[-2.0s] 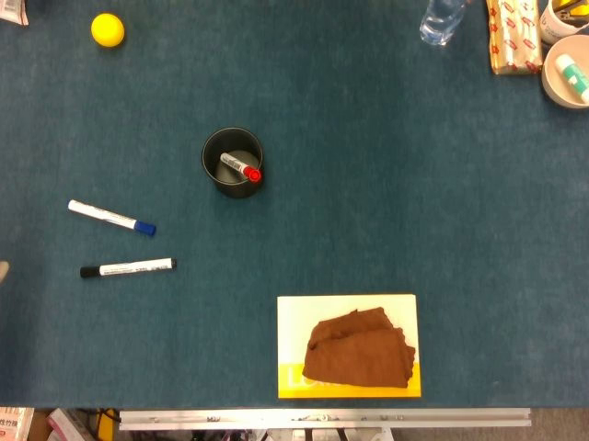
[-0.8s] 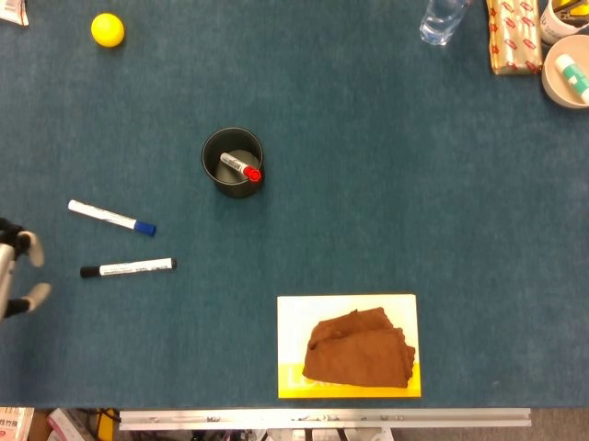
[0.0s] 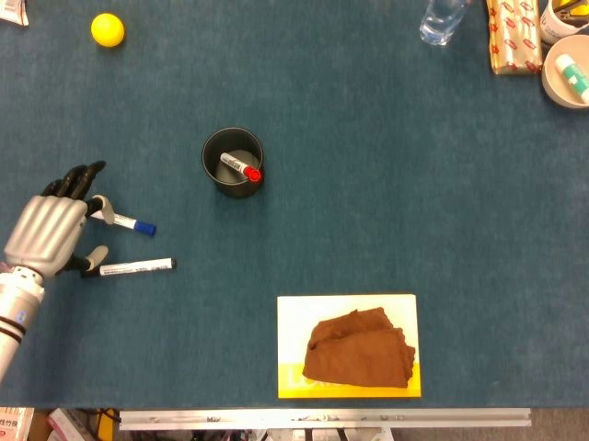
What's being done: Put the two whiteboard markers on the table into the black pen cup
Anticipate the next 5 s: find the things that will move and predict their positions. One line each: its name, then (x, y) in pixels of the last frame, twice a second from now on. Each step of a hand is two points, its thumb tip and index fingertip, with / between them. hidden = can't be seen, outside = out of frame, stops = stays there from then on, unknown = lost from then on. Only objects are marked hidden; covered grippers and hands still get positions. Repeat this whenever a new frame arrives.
blue-capped whiteboard marker: (112, 218) (112, 218) (112, 218) (114, 221) (117, 227) (115, 230) (119, 229) (133, 207) (157, 166) (190, 147) (224, 148)
left robot hand: (105, 248)/(110, 222) (113, 239)/(118, 213) (109, 232)/(114, 211) (116, 234)/(122, 215) (127, 240)/(133, 223) (128, 240)/(132, 227) (135, 239)/(137, 227) (149, 217)/(151, 204) (174, 177)/(174, 163) (206, 157)/(204, 142) (237, 156)/(234, 140)

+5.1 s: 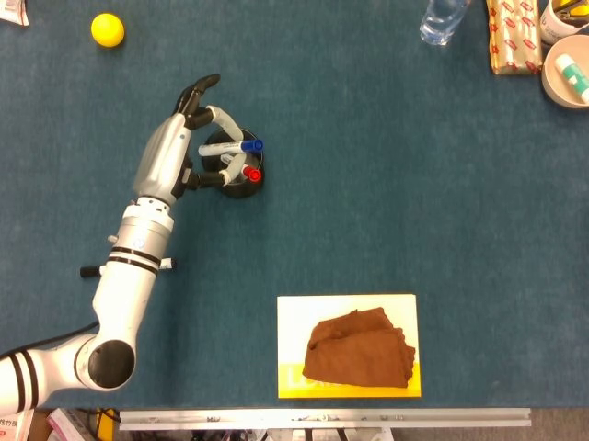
left robot hand: (243, 155)/(240, 140) (238, 151)/(234, 135) (245, 155)/(236, 131) (251, 177)/(215, 91) (221, 184)/(214, 128) (169, 211)/(166, 171) (140, 252)/(142, 220) (144, 273)/(149, 241) (154, 276)/(158, 245) (153, 277)/(154, 249) (147, 278)/(147, 252)

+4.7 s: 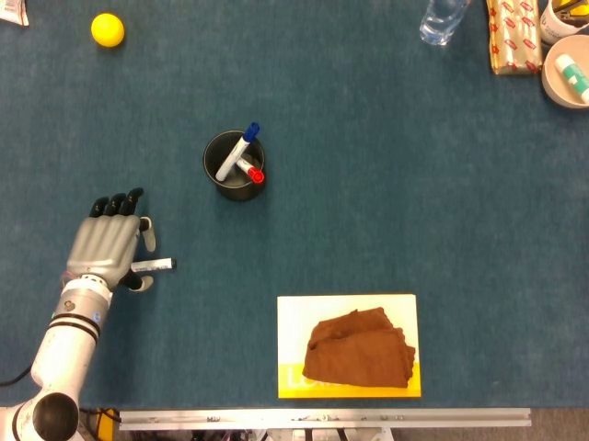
black-capped whiteboard marker: (128, 268) (128, 268) (128, 268) (128, 268) (127, 269) (128, 269) (131, 253) (137, 237) (148, 222) (171, 200) (198, 182)
left robot hand: (151, 277)/(151, 250) (145, 278)/(144, 254) (139, 278)/(138, 258) (135, 277)/(132, 261) (130, 274)/(127, 263) (131, 274)/(128, 265) (135, 258)/(132, 250) (142, 242)/(138, 234) (155, 227)/(150, 219) (178, 206)/(172, 199) (204, 188)/(196, 182)

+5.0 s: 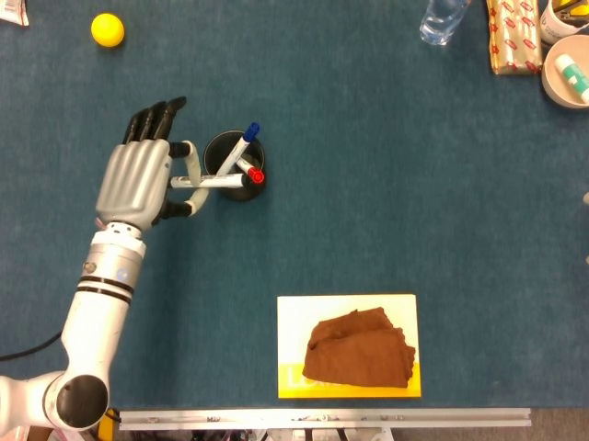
black-capped whiteboard marker: (198, 182) (243, 172) (270, 163) (261, 156) (253, 151) (245, 148) (237, 152) stops
left robot hand: (204, 188)/(196, 182) (248, 181)/(239, 173) (275, 170)/(265, 165) (266, 164)/(254, 159) (255, 164)/(246, 152) (242, 167)/(237, 148) (210, 183)/(209, 157) (137, 207)/(143, 177) (51, 252)/(53, 226) (14, 257)/(12, 234) (15, 252)/(14, 227)

